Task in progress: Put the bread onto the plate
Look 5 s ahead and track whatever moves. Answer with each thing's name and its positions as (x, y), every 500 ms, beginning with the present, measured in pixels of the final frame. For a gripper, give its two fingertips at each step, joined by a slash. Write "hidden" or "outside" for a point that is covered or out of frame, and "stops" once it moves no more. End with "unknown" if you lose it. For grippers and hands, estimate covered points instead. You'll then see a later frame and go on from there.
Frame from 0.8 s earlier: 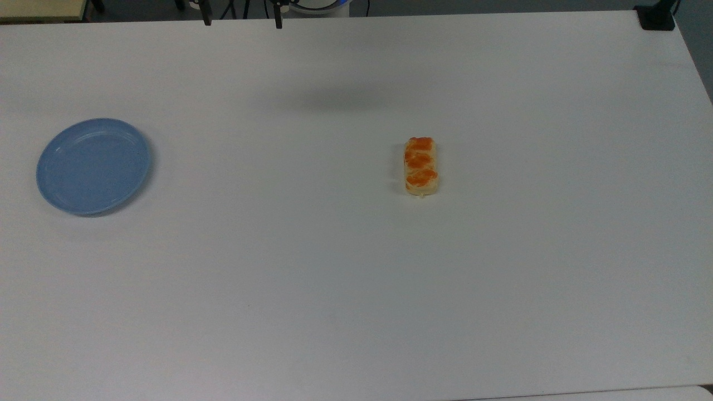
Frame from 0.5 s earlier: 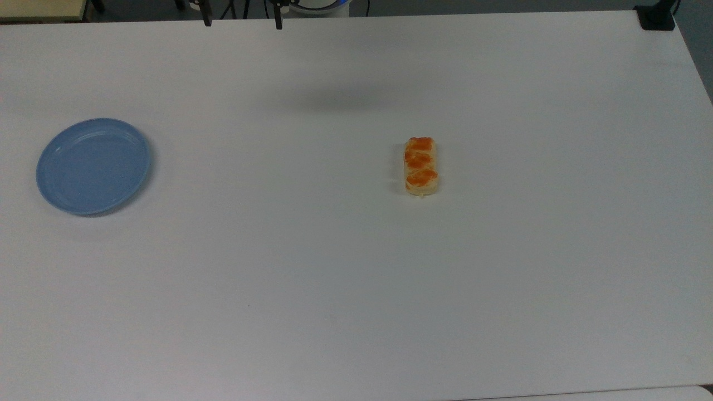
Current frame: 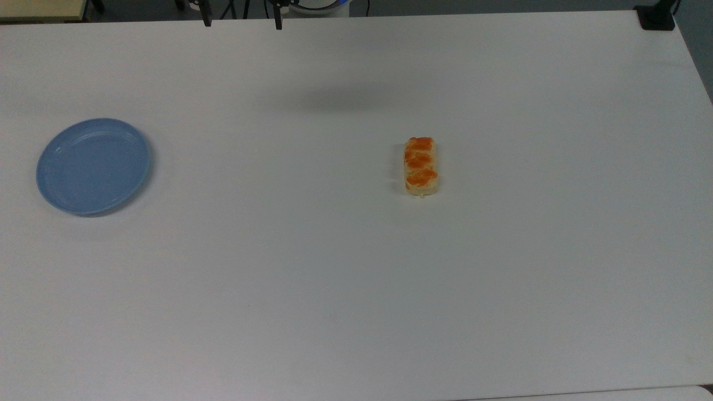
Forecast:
toasted bread roll: (421, 166) (421, 166) (421, 166) (421, 166) (421, 166) (421, 166) (403, 168) (328, 161) (196, 140) (112, 134) (99, 155)
black two-finger gripper: (208, 26)/(278, 29) (209, 27)/(280, 30) (277, 68)/(341, 65) (343, 114)/(401, 108) (379, 145)/(432, 144) (388, 162)/(439, 165) (382, 167)/(415, 171) (315, 159)/(338, 164) (179, 135)/(205, 141) (93, 130)/(120, 135) (82, 152)/(108, 157)

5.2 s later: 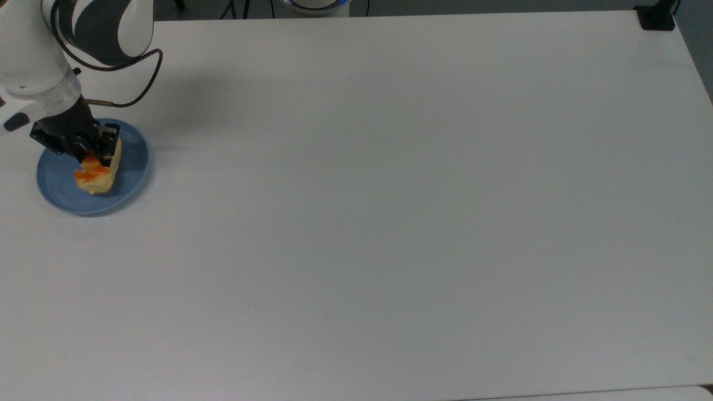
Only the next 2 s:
black two-finger gripper: (82, 162)/(108, 166) (65, 158)/(116, 161) (46, 111)/(101, 124) (101, 30)/(160, 51) outside

